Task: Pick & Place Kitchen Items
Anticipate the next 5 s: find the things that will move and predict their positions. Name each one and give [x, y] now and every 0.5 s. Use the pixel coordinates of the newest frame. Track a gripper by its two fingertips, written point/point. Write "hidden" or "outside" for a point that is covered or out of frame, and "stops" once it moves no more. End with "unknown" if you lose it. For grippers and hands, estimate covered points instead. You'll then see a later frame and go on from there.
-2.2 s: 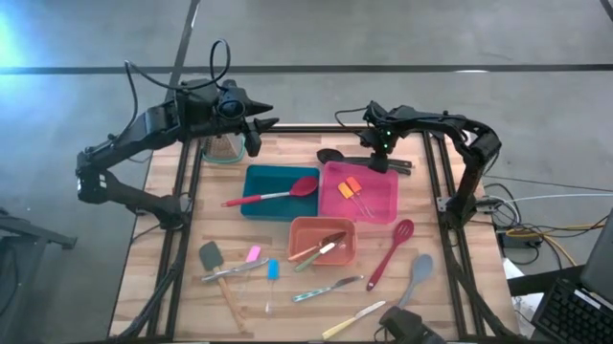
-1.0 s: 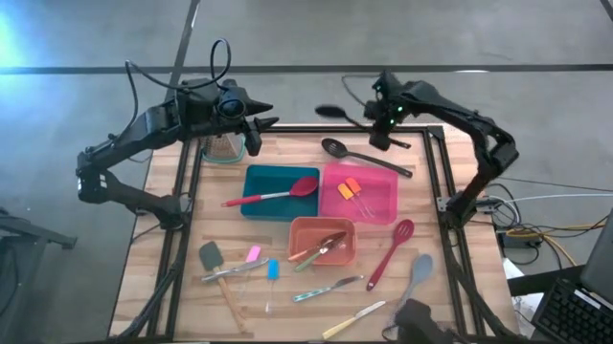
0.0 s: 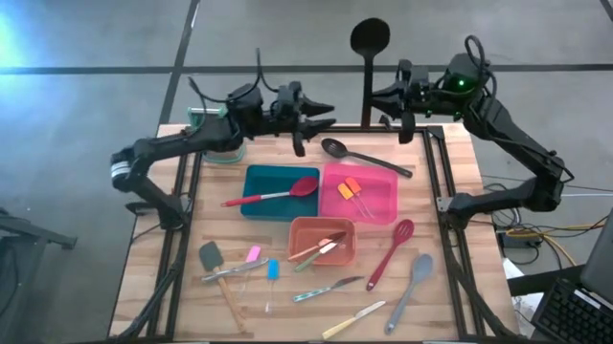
black solid serving spoon: [368, 65] [366, 69] [363, 71] [363, 70] [343, 71] [302, 110] [283, 155] [268, 191] [268, 197] [273, 196] [275, 197]
robot's left gripper: [333, 106]/[334, 118] [355, 107]/[355, 119] [364, 108]/[364, 120] [364, 114]/[364, 115] [333, 112]/[333, 113] [265, 149]/[265, 151] [254, 179]/[254, 180] [237, 204]/[238, 205] [244, 206]/[244, 207] [245, 203]/[247, 205] [243, 195]/[247, 200]
robot's right gripper: [365, 99]/[365, 99] [362, 102]/[362, 102] [360, 104]/[360, 104] [360, 104]/[360, 104] [373, 98]/[376, 91] [392, 89]/[399, 83] [384, 95]/[391, 89] stops

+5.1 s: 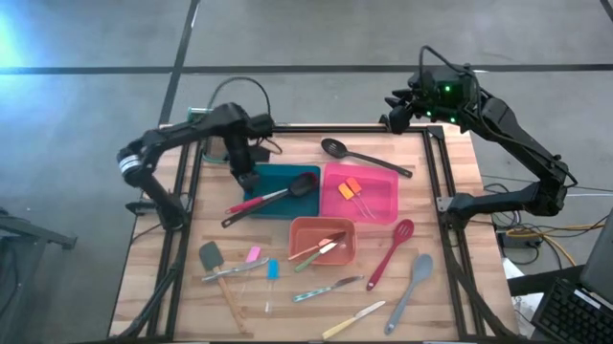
robot's left gripper: [248, 189]/[251, 194] [269, 154]/[264, 160] [255, 159]/[249, 165] [264, 179]/[263, 180] [259, 182]/[259, 183] [234, 172]/[234, 173] [226, 194]/[227, 194] [213, 231]/[213, 232] [233, 265]/[234, 268] [230, 267]/[232, 276] [230, 268]/[233, 277]
robot's right gripper: [385, 100]/[391, 95] [385, 101]/[392, 95] [387, 105]/[392, 100] [391, 111]/[396, 106] [394, 125]/[396, 122] [393, 141]/[393, 140] [369, 168]/[369, 168] [363, 172]/[363, 172] [368, 169]/[368, 169] [369, 166]/[369, 166] [369, 161]/[369, 161]

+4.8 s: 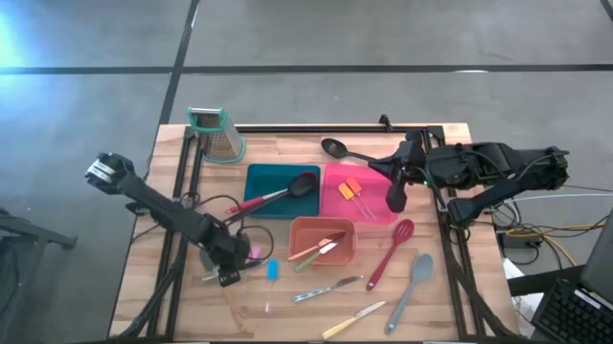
silver table knife: [236, 269] [236, 269] [236, 269] [233, 260] [276, 242] [302, 243] [313, 242] [315, 242] stops
robot's left gripper: [231, 265]/[233, 274] [228, 269]/[230, 278] [229, 271]/[229, 273] [230, 261]/[231, 264] [274, 242]/[275, 244] [295, 245]/[296, 247] [307, 244]/[308, 246] [307, 245]/[308, 247] [306, 242]/[311, 250] [313, 223]/[317, 233] [299, 174]/[300, 190]
robot's right gripper: [369, 165]/[369, 165] [369, 155]/[369, 155] [369, 153]/[369, 153] [369, 153]/[369, 153] [369, 153]/[369, 153] [381, 152]/[382, 152] [391, 148]/[391, 148] [395, 148]/[395, 148] [395, 149]/[395, 149] [395, 149]/[395, 149] [389, 150]/[389, 150]

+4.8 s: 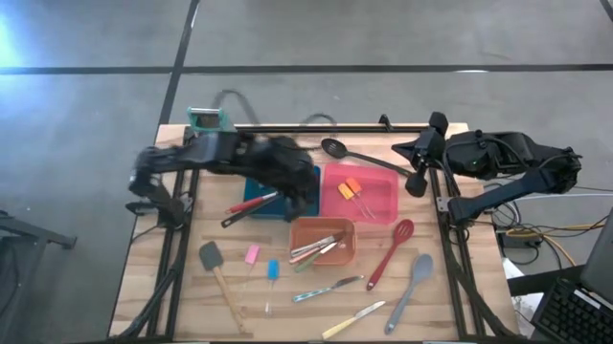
robot's left gripper: [313, 187]/[316, 201] [272, 155]/[272, 174] [254, 168]/[252, 185] [239, 172]/[237, 185] [247, 179]/[248, 189] [262, 184]/[263, 196] [269, 206]/[268, 221] [267, 211]/[266, 227] [262, 192]/[265, 207] [255, 184]/[261, 197] [251, 180]/[257, 193]
robot's right gripper: [392, 148]/[392, 148] [385, 152]/[385, 152] [380, 149]/[380, 149] [379, 147]/[379, 146] [377, 140]/[377, 140] [376, 139]/[376, 139] [376, 140]/[376, 140] [373, 166]/[373, 165] [385, 208]/[385, 208] [402, 224]/[402, 224] [416, 261]/[416, 261]

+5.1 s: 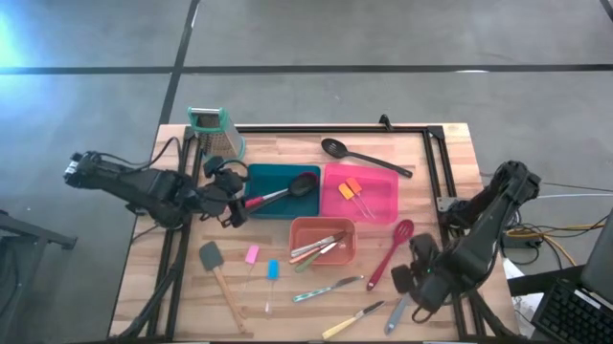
robot's left gripper: [251, 179]/[257, 192] [248, 180]/[253, 193] [242, 182]/[247, 195] [243, 182]/[248, 194] [235, 210]/[240, 217] [231, 249]/[235, 252] [241, 253]/[246, 257] [245, 253]/[254, 262] [249, 251]/[258, 261] [248, 254]/[256, 263] [252, 258]/[253, 259]
robot's right gripper: [417, 271]/[417, 271] [398, 294]/[401, 293] [413, 305]/[424, 303] [393, 282]/[403, 279] [372, 202]/[376, 197] [384, 170]/[386, 167] stops

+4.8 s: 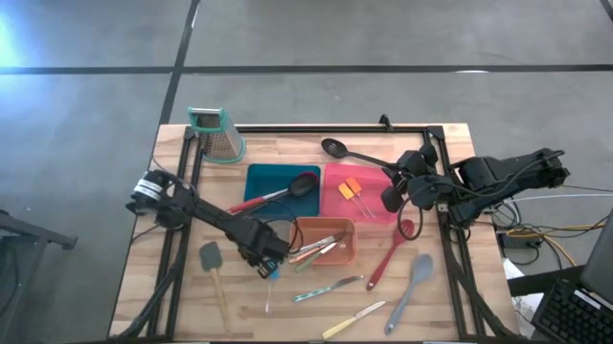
small pink spatula: [249, 268] [256, 248] [270, 227] [306, 202] [343, 177] [363, 165] [374, 152] [383, 146] [387, 148] [376, 166] [364, 185]
robot's left gripper: [251, 258]/[252, 259] [254, 255]/[255, 256] [280, 212]/[280, 213] [316, 167]/[316, 168] [344, 158]/[344, 160] [363, 157]/[363, 158] [362, 152]/[359, 161] [336, 140]/[335, 150] [313, 131]/[316, 140] [278, 122]/[283, 131] [266, 128]/[271, 136]
robot's right gripper: [383, 169]/[385, 166] [383, 168]/[385, 166] [380, 168]/[382, 166] [358, 183]/[359, 179] [356, 184]/[359, 177] [357, 182]/[358, 178] [363, 169]/[363, 169] [386, 152]/[386, 152] [388, 164]/[388, 164] [369, 187]/[369, 187] [358, 195]/[358, 195]

